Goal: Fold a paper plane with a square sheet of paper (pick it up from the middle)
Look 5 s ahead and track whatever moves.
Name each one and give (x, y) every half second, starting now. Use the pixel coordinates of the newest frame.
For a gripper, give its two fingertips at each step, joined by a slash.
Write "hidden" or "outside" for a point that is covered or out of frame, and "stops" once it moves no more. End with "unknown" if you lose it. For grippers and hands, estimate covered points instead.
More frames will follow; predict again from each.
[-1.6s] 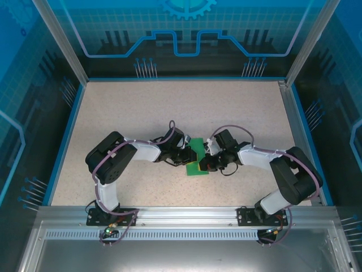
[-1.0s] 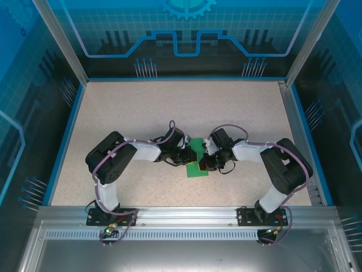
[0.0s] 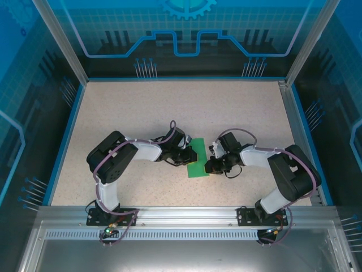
robot's left gripper: (195, 162)/(197, 161) (196, 162)/(197, 161) (196, 162)/(197, 161) (196, 162)/(197, 161) (195, 161)/(198, 160) (200, 162)/(201, 161) (198, 165)/(199, 165) (193, 159)/(194, 159) (185, 154)/(187, 153) (192, 157)/(195, 156) (193, 163)/(195, 163)
robot's right gripper: (205, 172)/(206, 172) (208, 173)/(209, 173) (212, 176)/(213, 176) (203, 166)/(204, 167) (203, 171)/(204, 171) (202, 171)/(203, 171) stops

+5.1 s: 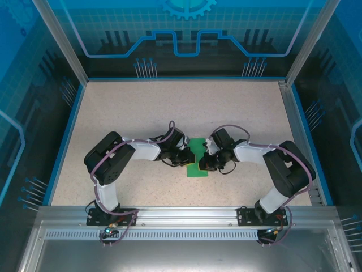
green paper sheet: (196, 158) (197, 158) (197, 158) (197, 158) (197, 158) (199, 152) (207, 143) (212, 152) (195, 154) stops
robot's left gripper: (193, 163)/(194, 163) (193, 163)/(194, 163) (193, 163)/(195, 163) (193, 163)/(195, 162) (193, 163)/(195, 162) (192, 159)/(196, 158) (165, 143)/(172, 140) (142, 147)/(152, 142) (136, 151)/(147, 145) (177, 153)/(182, 151) (184, 155)/(188, 154)
robot's right gripper: (199, 169)/(200, 169) (203, 172)/(204, 172) (210, 176)/(212, 177) (204, 162)/(210, 164) (202, 162)/(207, 163) (202, 163)/(204, 163) (212, 142)/(212, 142) (213, 154)/(214, 153) (178, 162)/(186, 160) (201, 153)/(208, 154) (199, 154)/(205, 156)

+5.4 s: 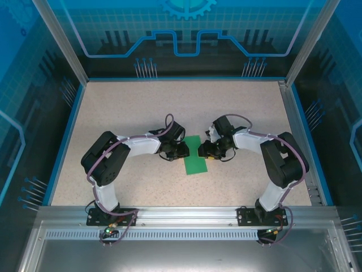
robot's left gripper: (184, 156)/(187, 155) (184, 156)/(187, 155) (183, 155)/(187, 155) (184, 153)/(189, 152) (184, 150)/(188, 149) (182, 151)/(186, 150) (182, 151)/(186, 150) (184, 151)/(188, 150) (182, 151)/(189, 150) (186, 163)/(196, 169) (189, 173)/(198, 183)
robot's right gripper: (199, 156)/(205, 157) (200, 157)/(205, 158) (199, 158)/(204, 160) (204, 155)/(209, 156) (202, 155)/(208, 156) (201, 155)/(207, 157) (198, 157)/(203, 158) (197, 152)/(201, 154) (198, 150)/(198, 150) (199, 155)/(199, 156) (198, 154)/(199, 155)

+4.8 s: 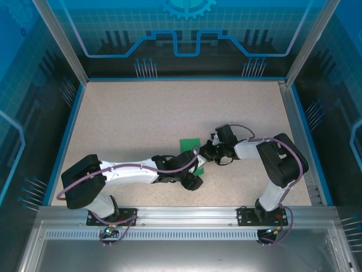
robot's left gripper: (189, 172)/(199, 182) (189, 169)/(200, 181) (191, 169)/(202, 181) (195, 170)/(199, 175) (196, 170)/(196, 170) (191, 167)/(191, 167) (188, 166)/(188, 166) (185, 163)/(185, 163) stops
robot's right gripper: (198, 155)/(199, 155) (198, 153)/(199, 154) (198, 154)/(199, 154) (200, 154)/(201, 155) (200, 155)/(201, 156) (201, 150)/(205, 152) (194, 147)/(196, 148) (195, 150)/(196, 151) stops

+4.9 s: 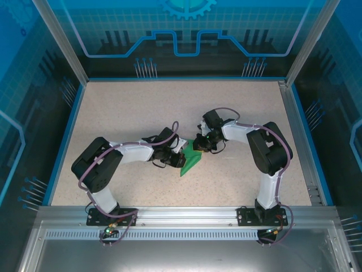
robot's right gripper: (194, 150)/(196, 150) (194, 150)/(196, 150) (194, 150)/(196, 151) (194, 150)/(196, 151) (195, 147)/(197, 147) (197, 154)/(199, 154) (194, 145)/(195, 146) (194, 147)/(196, 147) (194, 147)/(196, 147) (194, 152)/(196, 152) (191, 156)/(192, 157)

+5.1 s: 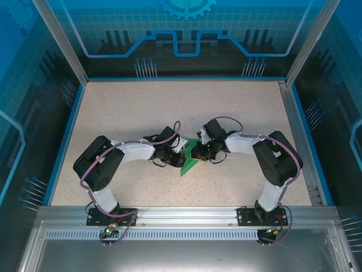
robot's left gripper: (183, 163)/(184, 164) (183, 163)/(184, 164) (183, 163)/(184, 164) (183, 163)/(184, 164) (183, 163)/(184, 163) (181, 159)/(186, 161) (188, 162)/(190, 162) (186, 170)/(188, 170) (185, 172)/(187, 172) (181, 174)/(183, 174) (176, 177)/(178, 177)
robot's right gripper: (191, 157)/(193, 158) (193, 160)/(194, 161) (198, 155)/(199, 155) (199, 155)/(200, 156) (192, 160)/(193, 161) stops

